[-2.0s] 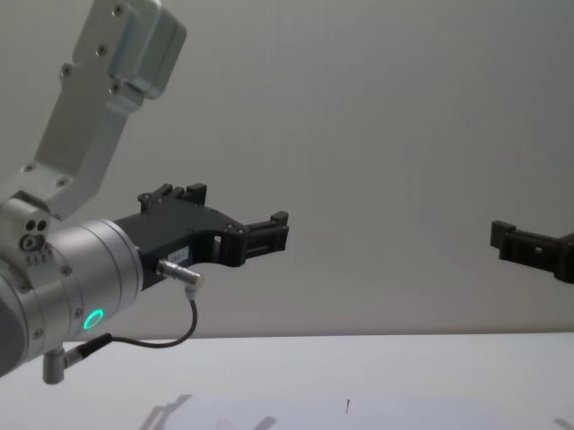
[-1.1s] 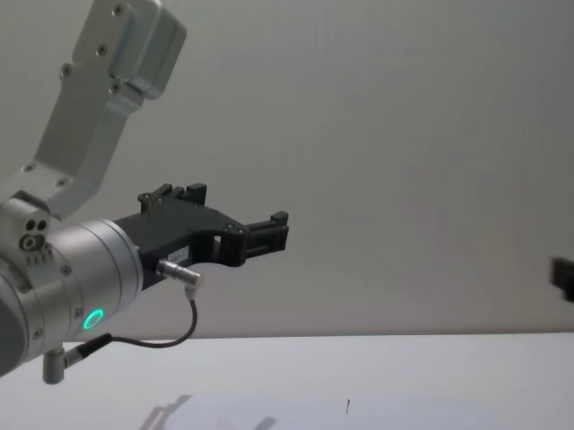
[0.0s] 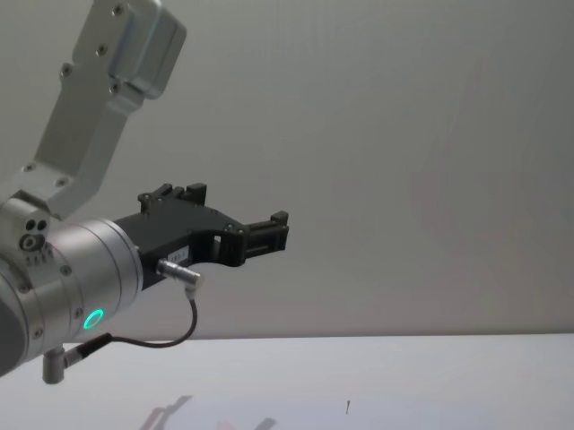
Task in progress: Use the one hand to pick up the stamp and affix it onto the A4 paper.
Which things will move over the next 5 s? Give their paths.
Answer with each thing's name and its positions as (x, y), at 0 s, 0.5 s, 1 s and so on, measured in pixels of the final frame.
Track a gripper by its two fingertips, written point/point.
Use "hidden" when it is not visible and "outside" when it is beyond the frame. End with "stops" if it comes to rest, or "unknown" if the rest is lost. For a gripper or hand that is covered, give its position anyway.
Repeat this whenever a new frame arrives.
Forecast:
wooden stamp: hidden hidden hidden (572, 426) (571, 425) (566, 412) (545, 408) (513, 416) (482, 424) (465, 420) (457, 407)
right gripper: outside outside outside outside outside (548, 417)/(569, 405) (527, 419)/(548, 410) (493, 424)/(514, 418) (459, 428)/(480, 427) (441, 424)/(463, 422) (435, 415)/(456, 408)

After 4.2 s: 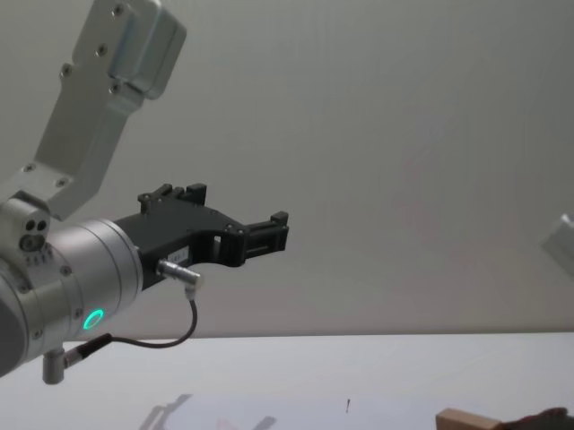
wooden stamp: (470, 427) (462, 415) (453, 402) (445, 390) (490, 382) (535, 375) (569, 372) (563, 386) (556, 401) (557, 414) (559, 419)
white A4 paper: (335, 417) (331, 414) (326, 412) stops
right gripper: (445, 428)/(466, 428) (439, 420)/(460, 417) (433, 411)/(454, 403) (427, 401)/(448, 390) (478, 396)/(493, 384) (528, 390)/(538, 379) (566, 388)/(572, 377) (553, 401)/(566, 390) (541, 414)/(559, 402) (525, 425)/(561, 406) (513, 428)/(567, 403)

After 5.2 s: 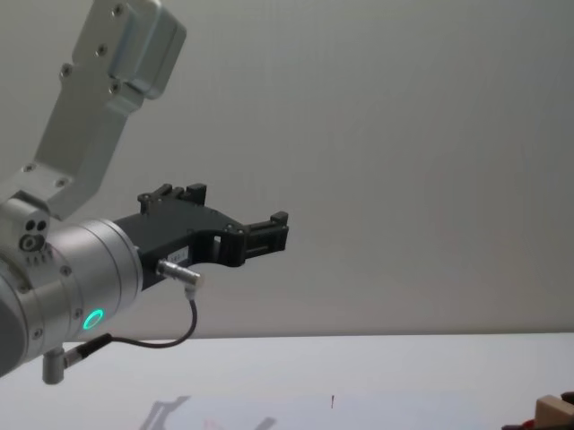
right gripper: (510, 428)/(570, 402) (510, 428)/(570, 402) (510, 428)/(570, 402) (510, 428)/(570, 402) (510, 428)/(570, 402) (499, 402)/(562, 371) (488, 320)/(561, 296) (496, 243)/(572, 229) (499, 233)/(572, 219) stops

